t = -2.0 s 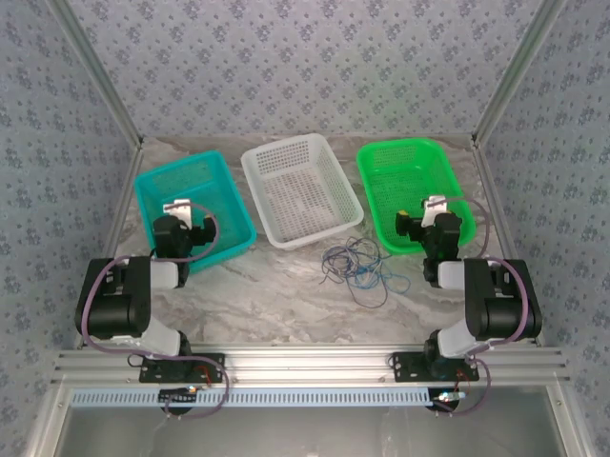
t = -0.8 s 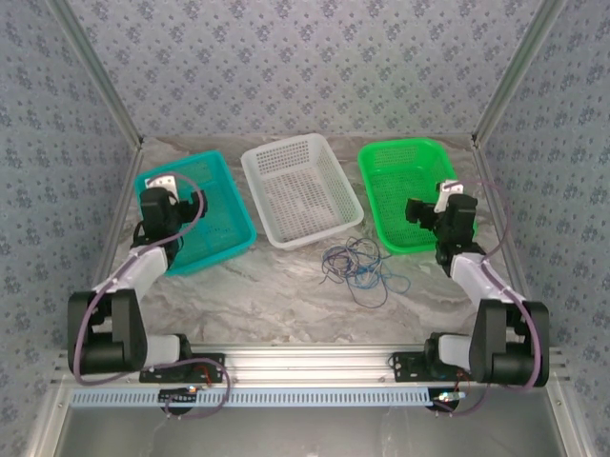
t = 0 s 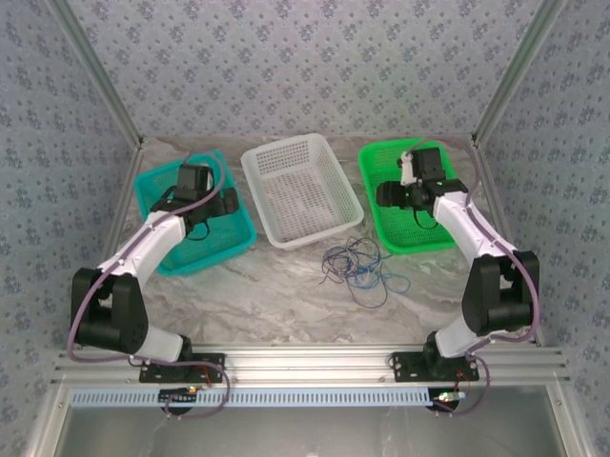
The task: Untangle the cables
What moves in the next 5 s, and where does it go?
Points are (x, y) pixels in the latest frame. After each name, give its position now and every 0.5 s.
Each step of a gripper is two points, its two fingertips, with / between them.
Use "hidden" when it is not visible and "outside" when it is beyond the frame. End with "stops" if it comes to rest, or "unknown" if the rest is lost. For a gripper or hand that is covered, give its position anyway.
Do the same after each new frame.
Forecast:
teal plastic basket: (194, 212) (195, 212) (205, 214) stops
white cable: (358, 255) (358, 255) (358, 255) (358, 255) (358, 255) (358, 255) (353, 249) (345, 246) (346, 244) (351, 239) (353, 234)
dark purple cable: (355, 271) (355, 271) (355, 271) (355, 271) (355, 271) (355, 271) (351, 271) (344, 274) stops
blue cable: (368, 272) (368, 272) (368, 272) (368, 272) (368, 272) (368, 272) (368, 270) (362, 273) (359, 278) stops
robot's left gripper: (197, 205)/(229, 198) (211, 214)/(239, 207) (244, 216)/(270, 219) (266, 214)/(291, 225) (279, 215)/(303, 229) (276, 215)/(300, 230) (279, 207)/(303, 222) (306, 213)/(326, 231) (331, 222)/(344, 235) (330, 224)/(336, 229) (309, 215)/(327, 230)
robot's right gripper: (381, 196)/(403, 197) (370, 201)/(392, 202) (371, 222)/(395, 221) (370, 264)/(389, 266) (358, 276)/(371, 280) (363, 274)/(365, 274) (356, 241)/(357, 241) (353, 228)/(354, 228) (356, 225)/(357, 224) (372, 224)/(373, 224) (370, 221)/(371, 221)

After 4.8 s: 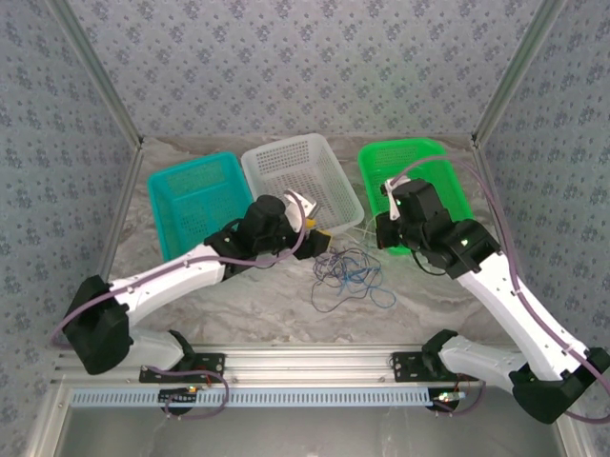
white cable: (355, 235) (351, 232) (347, 230) (342, 231) (332, 215) (334, 197) (277, 199) (221, 201) (222, 223) (222, 233) (222, 234)
robot's left gripper: (315, 223)/(330, 236) (312, 219)/(329, 236) (318, 232)/(333, 247) (331, 225)/(331, 225) (329, 210)/(329, 210) (328, 192)/(328, 192) (249, 156)/(249, 156) (212, 198)/(212, 198) (208, 218)/(222, 208) (224, 213)/(244, 206) (228, 212)/(249, 207)
robot's right gripper: (382, 220)/(382, 220) (370, 215)/(371, 215) (369, 214)/(370, 214) (364, 223)/(385, 223) (350, 255)/(373, 252) (331, 256)/(357, 247) (325, 251)/(351, 244) (332, 252)/(359, 245) (341, 260)/(366, 256) (333, 259)/(352, 256) (341, 250)/(342, 250)

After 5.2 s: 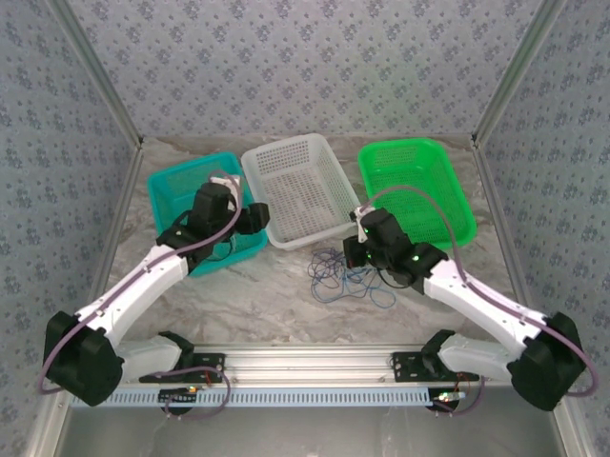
dark purple cable: (335, 262) (338, 260) (340, 257) (340, 248) (338, 238) (338, 236) (335, 228) (329, 223) (326, 223) stops
robot's left gripper: (242, 210)/(264, 209) (306, 219)/(323, 229) (350, 236)/(358, 247) (354, 227)/(354, 227) (351, 207)/(351, 207) (349, 205)/(349, 205) (339, 194)/(339, 194) (314, 182)/(314, 182) (305, 178)/(305, 178) (308, 177)/(308, 177) (321, 177)/(321, 177)
robot's right gripper: (347, 244)/(347, 244) (351, 231)/(352, 230) (354, 223)/(355, 223) (356, 228)/(384, 225) (363, 252)/(387, 251) (347, 245)/(370, 245) (356, 235)/(363, 236) (355, 245)/(363, 250) (360, 244)/(384, 254) (373, 244)/(396, 251) (332, 238)/(356, 228)

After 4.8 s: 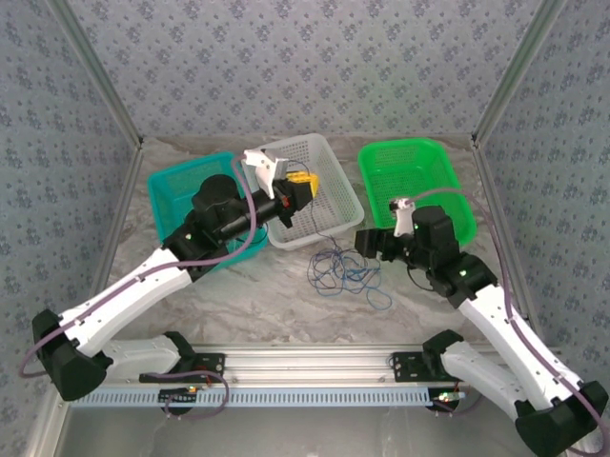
dark purple cable: (322, 226) (320, 220) (318, 214) (315, 205) (310, 192) (296, 192) (295, 192) (298, 192) (296, 188) (286, 174) (283, 157)
robot's left gripper: (317, 179)/(317, 179) (323, 170)/(323, 170) (327, 170)/(327, 170) (313, 142)/(313, 142) (296, 124)/(296, 124) (273, 99)/(273, 99) (280, 98)/(280, 98) (281, 98)/(281, 98) (281, 96)/(281, 96) (239, 62)/(239, 62) (240, 32)/(240, 32)
robot's right gripper: (356, 235)/(380, 233) (316, 234)/(338, 221) (304, 221)/(317, 211) (307, 239)/(313, 234) (324, 253)/(332, 250) (337, 260)/(350, 257) (331, 260)/(352, 254) (309, 266)/(334, 254) (306, 246)/(316, 242) (326, 270)/(334, 267) (338, 273)/(341, 272)

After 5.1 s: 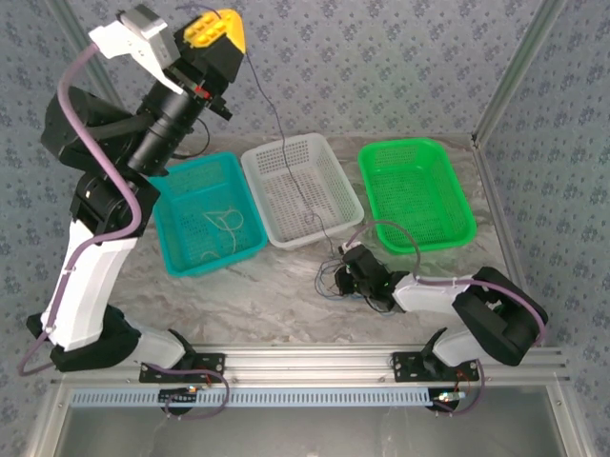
dark purple cable: (284, 154) (212, 120) (252, 114) (260, 130) (265, 120) (287, 124) (267, 125) (299, 138) (277, 148) (285, 144) (292, 139)
blue cable: (358, 285) (364, 288) (368, 287) (370, 285) stops
robot's left gripper: (234, 15)/(234, 15) outside outside outside outside (272, 5)/(272, 5) (281, 14)/(281, 14) (294, 39)/(294, 39) (283, 45)/(283, 45) (280, 44)/(280, 44) (283, 40)/(283, 40)
robot's right gripper: (338, 273)/(342, 272) (342, 275)/(350, 273) (335, 252)/(363, 243) (335, 233)/(364, 220) (317, 225)/(342, 208) (338, 223)/(367, 206) (349, 232)/(375, 216) (348, 243)/(373, 225) (390, 233)/(422, 216) (335, 230)/(365, 212) (305, 219)/(324, 202)

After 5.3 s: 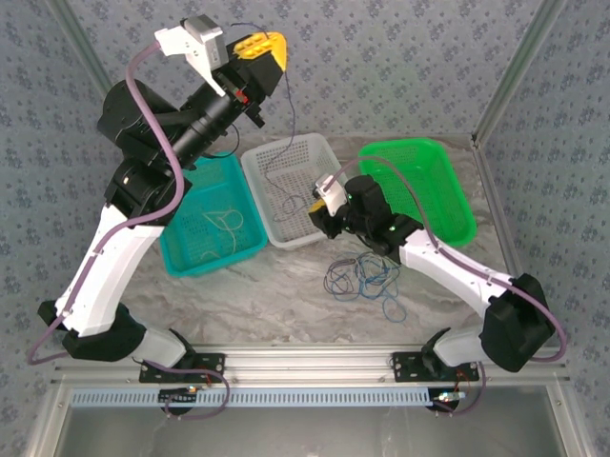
dark purple cable: (284, 139) (283, 138) (281, 137) (276, 135) (265, 131) (258, 136) (266, 147) (299, 159) (322, 164) (329, 175) (321, 172)
robot's left gripper: (281, 38)/(281, 38) (264, 30)/(264, 30) (271, 33)/(271, 33) (274, 32)/(274, 32) (262, 28)/(262, 28) (222, 21)/(222, 21) (257, 66)/(257, 66) (287, 107)/(288, 106) (283, 121)/(316, 122) (264, 142)/(297, 144) (239, 160)/(265, 147)
robot's right gripper: (310, 211)/(314, 208) (303, 224)/(323, 204) (296, 222)/(315, 200) (283, 209)/(300, 187) (263, 210)/(263, 209) (280, 217)/(281, 216) (294, 209)/(295, 208) (318, 196)/(318, 195) (327, 192)/(328, 191) (338, 191)/(339, 190) (357, 186)/(359, 186)

